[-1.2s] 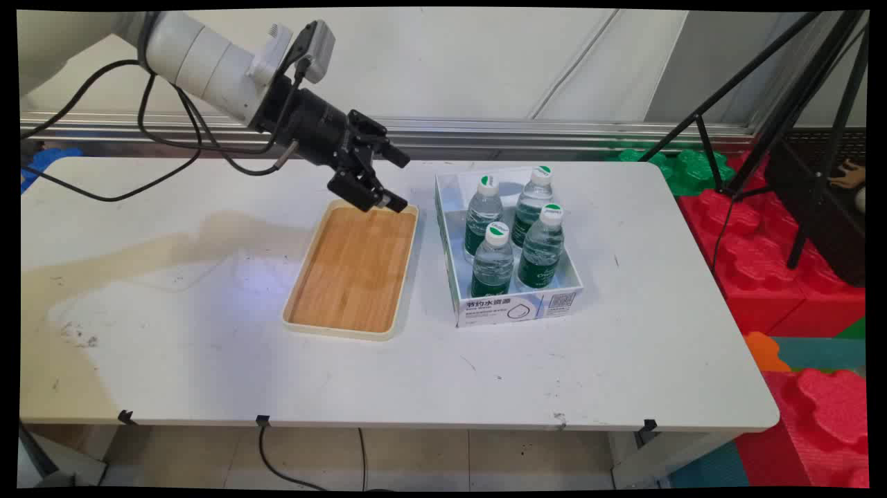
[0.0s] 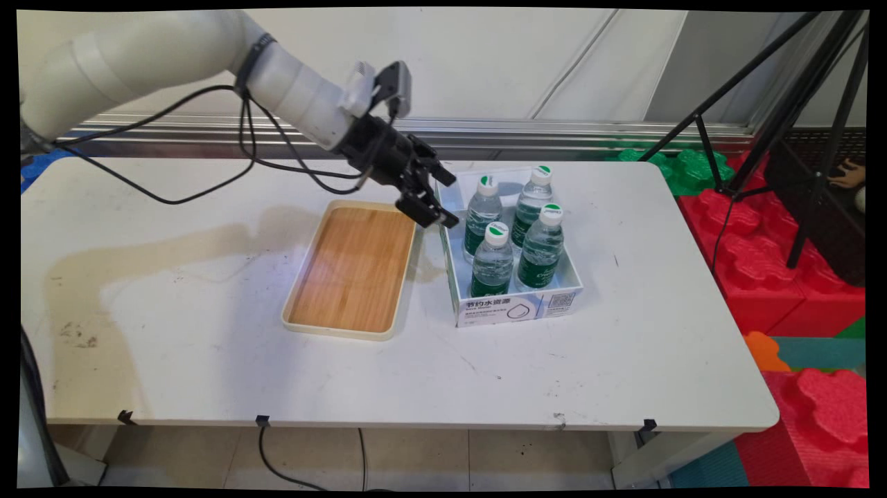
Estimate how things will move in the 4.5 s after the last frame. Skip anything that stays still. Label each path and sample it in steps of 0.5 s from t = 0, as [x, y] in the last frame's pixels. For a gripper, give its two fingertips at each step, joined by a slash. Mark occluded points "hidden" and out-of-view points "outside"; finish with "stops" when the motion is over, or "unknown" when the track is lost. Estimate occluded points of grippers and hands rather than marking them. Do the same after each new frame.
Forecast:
water bottle with green label: [482, 221] [482, 221] [483, 220] [485, 217] [482, 203] [464, 183] [432, 165] [397, 149] [370, 157] [367, 178]
black robot gripper: [455, 223]/[453, 180] [476, 232]/[474, 192] [485, 233]/[485, 201] [490, 228]/[489, 202] [490, 217]/[485, 189] [474, 198]/[469, 169] [442, 180]/[440, 151] [405, 164]/[406, 136] [378, 171]/[380, 143] [374, 190]/[377, 162]

